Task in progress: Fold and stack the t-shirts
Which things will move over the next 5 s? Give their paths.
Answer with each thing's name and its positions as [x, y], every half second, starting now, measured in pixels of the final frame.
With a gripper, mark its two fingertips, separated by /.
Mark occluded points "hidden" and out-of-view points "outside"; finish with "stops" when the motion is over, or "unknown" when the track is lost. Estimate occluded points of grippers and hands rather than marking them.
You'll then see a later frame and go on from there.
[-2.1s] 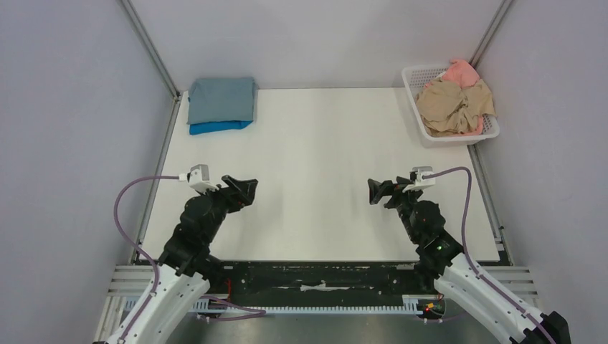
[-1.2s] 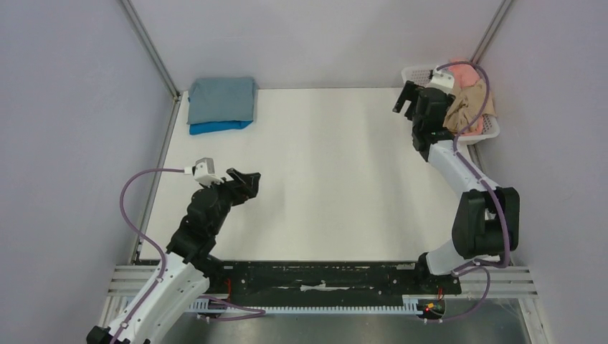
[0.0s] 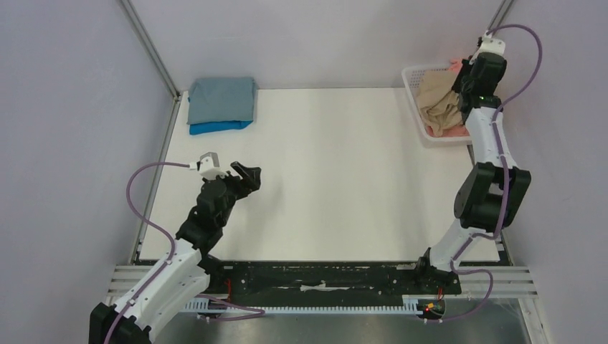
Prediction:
tan t-shirt: [450, 101] [397, 109] [329, 170] [337, 178] [350, 179] [342, 171] [313, 152] [307, 139] [318, 110] [332, 141] [340, 165]
robot's left gripper: [239, 175]/[258, 167] [236, 178]/[254, 170] [234, 189]/[252, 180] [267, 209]/[284, 201] [301, 206]/[311, 203] [284, 187]/[284, 187] [239, 126]/[239, 126] [236, 60]/[236, 60] [220, 37]/[220, 37] [238, 188]/[251, 184] [244, 179]/[263, 171]
robot's right gripper: [462, 77]/[463, 77] [384, 49]/[384, 49] [322, 109]/[322, 108] [391, 130]/[391, 130] [400, 148]/[401, 149] [405, 140]/[406, 140] [413, 101]/[414, 101] [396, 75]/[396, 75] [403, 49]/[404, 49] [390, 156]/[411, 154] [384, 165]/[412, 164]

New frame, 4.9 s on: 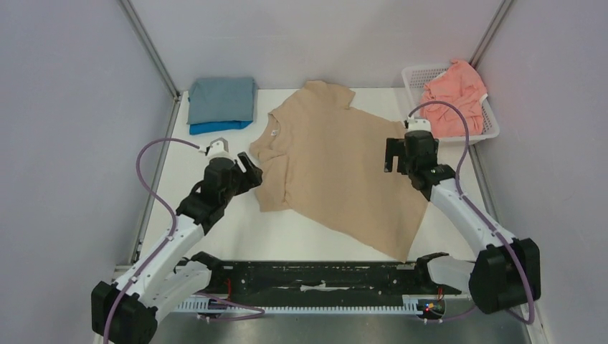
tan t-shirt: [340, 165] [340, 165] [340, 165] [340, 165] [340, 165] [338, 167] [336, 170] [334, 172] [325, 181] [322, 187] [321, 187]
robot's left gripper: [241, 178]/[260, 170] [250, 188]/[265, 182] [254, 191]/[254, 191] [243, 200]/[256, 191] [257, 179]/[257, 179] [253, 215]/[253, 215] [259, 220]/[281, 213] [263, 171]/[282, 163] [254, 198]/[272, 187] [243, 213]/[262, 201] [263, 179]/[281, 168]
robot's right gripper: [390, 161]/[419, 161] [360, 186]/[382, 183] [361, 191]/[383, 190] [362, 190]/[385, 189] [364, 189]/[387, 189] [364, 189]/[388, 189] [364, 190]/[388, 190] [366, 183]/[390, 183] [360, 179]/[384, 179] [365, 168]/[390, 169] [366, 148]/[390, 150]

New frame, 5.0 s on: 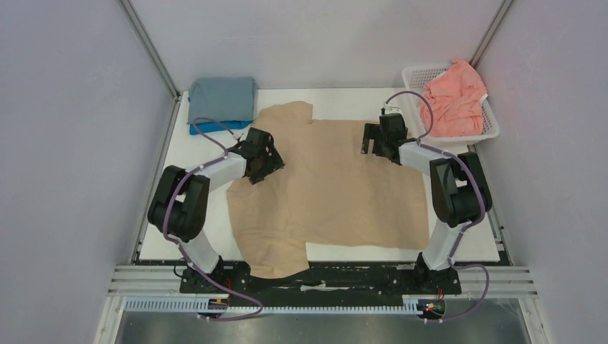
tan t-shirt: [321, 187] [322, 177] [323, 167] [323, 164] [323, 164] [323, 163] [325, 159] [325, 159] [325, 159] [326, 157] [327, 151]
robot's left gripper: [263, 178]/[281, 167] [267, 157]/[284, 146] [273, 161]/[292, 152] [256, 231]/[279, 229] [253, 255]/[268, 254] [272, 250]/[272, 250] [290, 232]/[290, 232] [291, 221]/[291, 221] [287, 216]/[287, 216] [285, 193]/[285, 193] [279, 165]/[279, 165]
robot's right gripper: [366, 148]/[390, 150] [366, 126]/[389, 130] [367, 133]/[393, 135] [381, 176]/[408, 180] [389, 178]/[416, 183] [395, 176]/[423, 184] [411, 193]/[435, 209] [409, 206]/[428, 222] [411, 209]/[413, 211] [409, 199]/[410, 200] [408, 180]/[409, 181]

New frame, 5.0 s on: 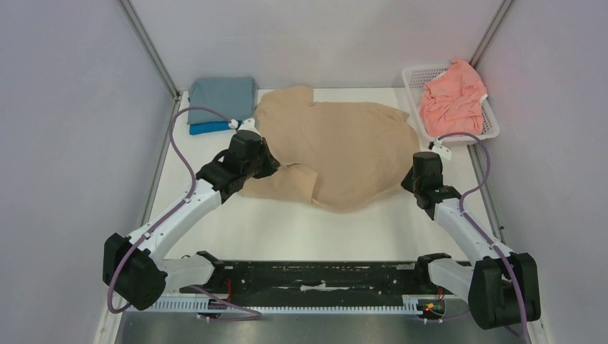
tan t-shirt: [327, 150] [323, 144] [323, 141] [323, 141] [324, 145] [321, 164] [316, 192] [313, 202] stops
robot's left gripper: [278, 163]/[278, 163] [262, 138]/[262, 138] [266, 121]/[266, 121] [257, 124]/[275, 118] [277, 154]/[292, 145] [272, 185]/[287, 176] [259, 216]/[277, 205] [254, 217]/[272, 206] [251, 188]/[271, 177] [256, 124]/[277, 118] [268, 134]/[287, 131]
robot's right gripper: [408, 178]/[409, 179] [407, 160]/[409, 161] [406, 152]/[410, 154] [392, 141]/[418, 149] [350, 158]/[374, 158] [353, 192]/[378, 193] [346, 219]/[370, 219] [344, 232]/[369, 233] [357, 213]/[385, 214] [366, 182]/[394, 186] [364, 184]/[390, 187]

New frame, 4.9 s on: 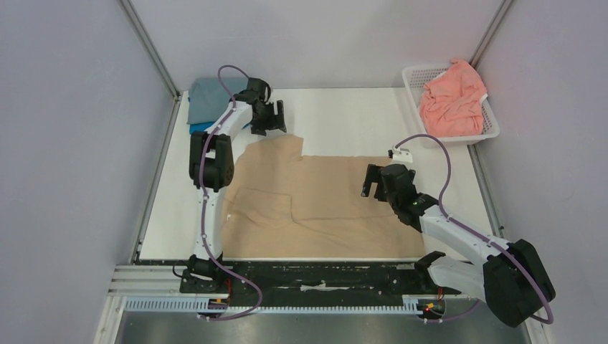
tan t-shirt: [316, 204] [316, 204] [316, 204] [316, 204] [316, 204] [316, 204] [316, 202] [313, 190] [313, 193] [313, 196] [314, 201]
robot's left gripper: [267, 134]/[286, 131] [275, 140]/[290, 138] [283, 146]/[283, 146] [277, 144]/[277, 144] [277, 139]/[277, 139] [277, 141]/[277, 141] [276, 141]/[276, 141] [280, 123]/[280, 123] [283, 147]/[283, 147] [276, 155]/[276, 155] [271, 168]/[271, 168]
robot's right gripper: [364, 184]/[391, 187] [365, 184]/[392, 187] [367, 184]/[393, 188] [383, 157]/[409, 165] [385, 149]/[409, 155] [394, 158]/[411, 163] [402, 161]/[402, 161] [399, 146]/[399, 147] [388, 156]/[388, 156] [391, 164]/[392, 164] [393, 163]/[393, 163]

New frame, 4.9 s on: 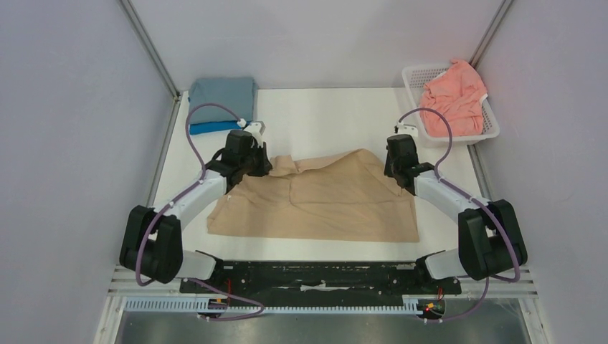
tan t-shirt: [313, 201] [315, 202] [315, 203] [315, 205] [315, 205] [315, 205] [318, 205] [322, 207] [329, 204] [335, 191] [336, 177]
robot's left gripper: [271, 166]/[271, 166] [267, 171]/[267, 171] [268, 182]/[268, 182] [264, 193]/[264, 193] [257, 208]/[275, 204] [278, 195]/[297, 190] [245, 216]/[267, 210] [237, 219]/[259, 210] [273, 205]/[293, 197] [318, 143]/[332, 130] [339, 122]/[346, 106]
robot's right gripper: [393, 166]/[393, 166] [392, 143]/[393, 143] [394, 157]/[395, 157] [401, 171]/[403, 171] [402, 195]/[431, 201] [371, 182]/[396, 183] [380, 188]/[407, 192] [415, 197]/[443, 208] [373, 183]/[398, 184] [347, 203]/[368, 199] [312, 213]/[329, 204]

